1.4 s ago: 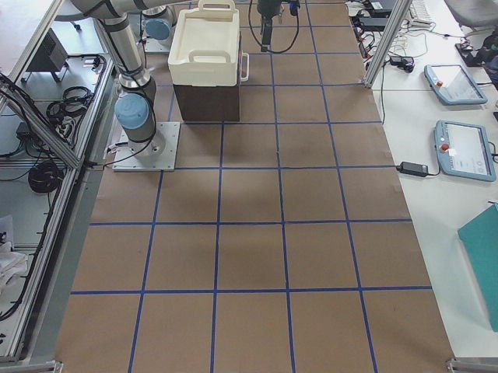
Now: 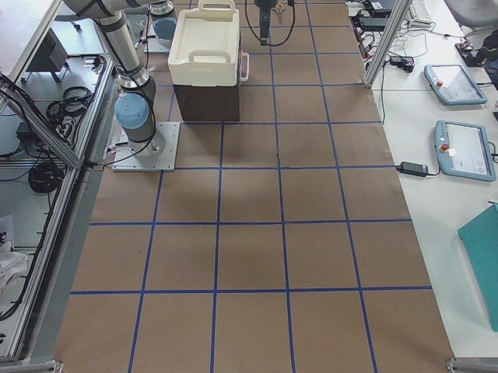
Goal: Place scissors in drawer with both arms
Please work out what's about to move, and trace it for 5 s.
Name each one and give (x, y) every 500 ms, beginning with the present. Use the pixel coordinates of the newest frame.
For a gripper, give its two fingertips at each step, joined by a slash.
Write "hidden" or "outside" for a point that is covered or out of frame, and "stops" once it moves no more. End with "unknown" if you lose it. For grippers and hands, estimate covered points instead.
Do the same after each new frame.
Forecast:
robot's left gripper: outside outside outside (288, 5)/(274, 4) (285, 11)/(271, 10) (285, 12)/(272, 11) (287, 14)/(274, 13) (286, 15)/(275, 14) (284, 15)/(279, 15) (286, 13)/(281, 13) (288, 9)/(283, 10)
robot's right gripper: (270, 29)/(267, 45) (285, 41)/(271, 53) (286, 55)/(267, 60) (279, 62)/(260, 61) (272, 65)/(254, 62) (268, 68)/(250, 63) (264, 72)/(247, 66) (263, 74)/(246, 67) (261, 76)/(244, 69) (260, 79)/(244, 72) (266, 78)/(249, 73)

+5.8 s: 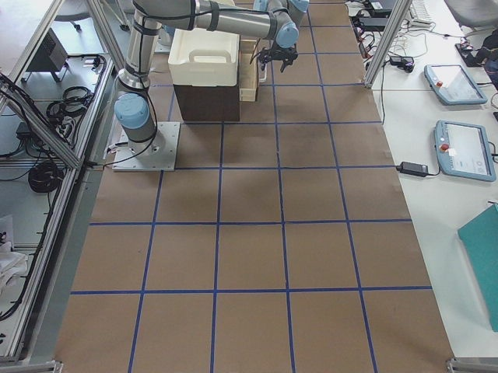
wooden drawer with white handle: (238, 71) (241, 71) (244, 71) (247, 71) (250, 71) (253, 72) (256, 72) (259, 72) stops
robot's left gripper: (289, 8)/(284, 8) (290, 4)/(284, 4) (289, 1)/(283, 0) (285, 0)/outside outside outside (281, 1)/(275, 0) (280, 1)/(274, 1) (279, 2)/(273, 1) (277, 3)/(271, 3) (276, 4)/(270, 3)
robot's right gripper: (280, 72)/(262, 70) (284, 71)/(266, 71) (286, 71)/(269, 71) (289, 71)/(272, 71) (293, 70)/(275, 71) (296, 70)/(279, 71) (298, 71)/(281, 73) (301, 71)/(284, 73) (303, 71)/(285, 73) (303, 66)/(286, 68) (304, 49)/(289, 57)

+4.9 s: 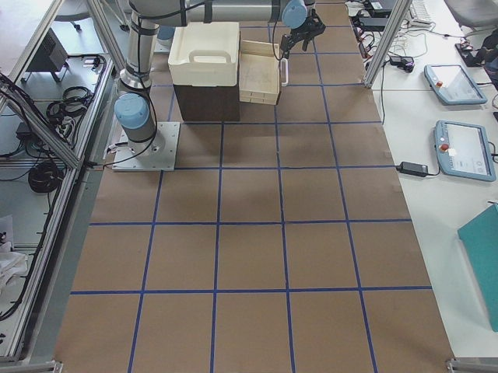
orange-handled scissors: hidden hidden (265, 19) (264, 24) (263, 37) (260, 53) (259, 61) (258, 64) stops
robot's left gripper: (276, 4)/(270, 3) (275, 5)/(268, 5) (270, 15)/(263, 15) (268, 29)/(261, 29) (268, 45)/(261, 45) (265, 57)/(258, 57) (263, 62)/(257, 62) (261, 67)/(255, 66) (261, 68)/(254, 68) (262, 68)/(253, 68) (268, 65)/(250, 65)
robot's right gripper: (304, 51)/(288, 58) (302, 45)/(293, 58) (295, 40)/(294, 56) (291, 35)/(294, 52) (289, 38)/(291, 54) (285, 38)/(286, 55) (278, 38)/(281, 54) (276, 39)/(279, 55) (277, 42)/(279, 58) stops

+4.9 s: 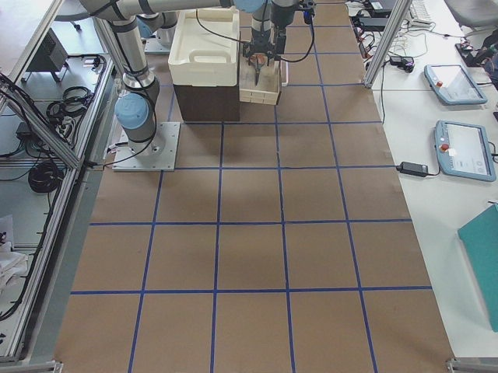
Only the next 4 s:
robot's left gripper: (267, 66)/(250, 65) (273, 52)/(255, 53) (278, 20)/(260, 24) outside outside outside outside stops

